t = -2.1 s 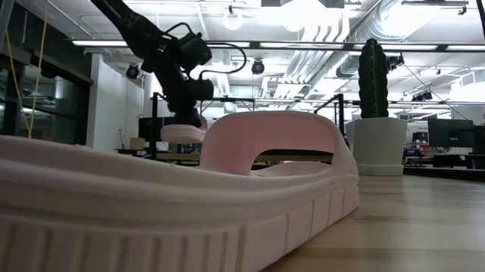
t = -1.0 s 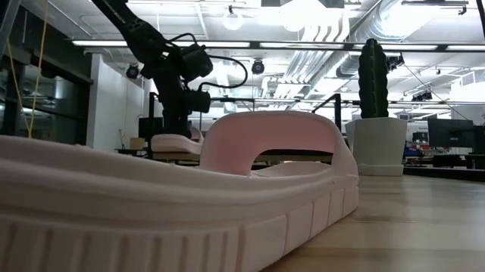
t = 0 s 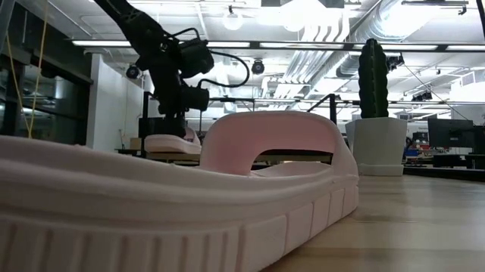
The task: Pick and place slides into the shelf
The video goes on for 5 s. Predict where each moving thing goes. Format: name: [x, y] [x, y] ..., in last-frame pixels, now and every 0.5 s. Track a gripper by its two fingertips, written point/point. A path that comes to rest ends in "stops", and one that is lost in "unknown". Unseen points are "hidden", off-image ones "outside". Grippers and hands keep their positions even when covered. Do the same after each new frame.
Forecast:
robot's left gripper: [180, 125]/[179, 136] [183, 119]/[181, 130] [179, 114]/[175, 126] [170, 107]/[164, 121] [165, 71]/[156, 85] outside outside outside/[176, 7] [225, 20]/[202, 39] [240, 50]/[222, 69] [250, 54]/[232, 72]
robot's right gripper: outside outside outside [289, 4]/[296, 1] [289, 4]/[296, 1] [289, 4]/[296, 2] [284, 12]/[292, 10] stops

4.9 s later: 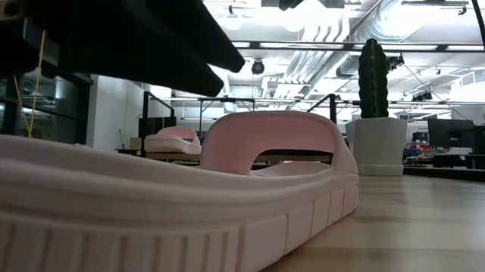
pink slide sandal: [174, 198] [174, 198] [177, 195] [183, 193] [191, 190] [198, 187] [200, 175] [198, 150] [191, 122] [195, 104] [196, 100]
robot's left gripper: [247, 45]/[229, 62] [261, 104]/[247, 135] [269, 100]/[262, 128] [273, 115]/[268, 140] [270, 122]/[269, 129] [267, 126]/[267, 126] [249, 121]/[248, 122] [233, 94]/[233, 95] [213, 69]/[213, 70] [206, 65]/[206, 66] [199, 70]/[199, 71]

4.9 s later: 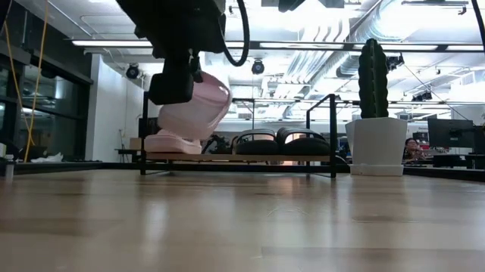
pink slide sandal: [196, 107] [198, 83] [209, 83] [213, 96] [214, 109] [219, 105] [217, 116] [215, 126] [214, 137] stops
robot's left gripper: [200, 73]/[200, 73] [198, 58]/[198, 58] [212, 59]/[212, 60] [210, 81]/[210, 81] [208, 98]/[208, 98] [214, 94]/[214, 94] [203, 112]/[203, 112] [209, 109]/[209, 109] [208, 126]/[208, 126] [208, 126]/[208, 127] [209, 121]/[211, 127]

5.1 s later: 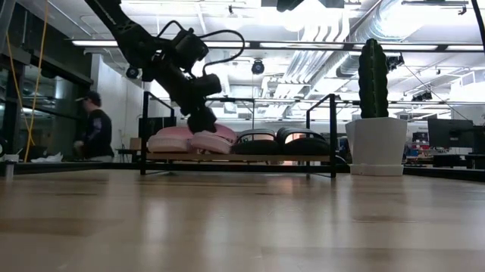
robot's left gripper: [210, 119]/[213, 126] [210, 115]/[216, 125] [204, 117]/[209, 130] [216, 113]/[220, 127] [223, 102]/[229, 113] [213, 45]/[213, 44] outside outside outside outside outside
robot's right gripper: [280, 13]/[288, 12] [280, 13]/[288, 12] [280, 13]/[288, 11] [280, 13]/[288, 11] [278, 7]/[286, 4] [279, 1]/outside outside outside outside outside outside

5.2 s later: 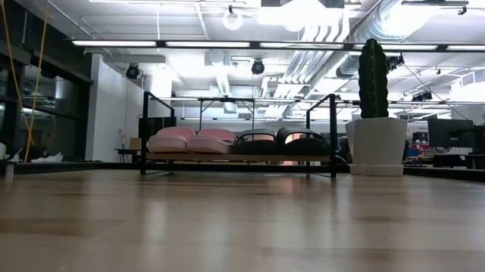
robot's right gripper: outside outside outside outside outside outside outside outside outside outside [375, 3]/[375, 3]

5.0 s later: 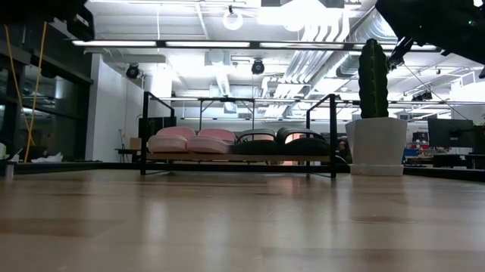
robot's left gripper: outside outside outside outside outside [112, 11]/[112, 11] [118, 36]/[118, 36] [118, 49]/[118, 49] stops
robot's right gripper: [375, 3]/[375, 3] [373, 7]/[373, 7] outside outside [375, 20]/[375, 20] [366, 32]/[366, 32] [362, 51]/[362, 51] [359, 77]/[359, 77] [369, 99]/[369, 99] [369, 118]/[369, 118] [367, 119]/[367, 119]

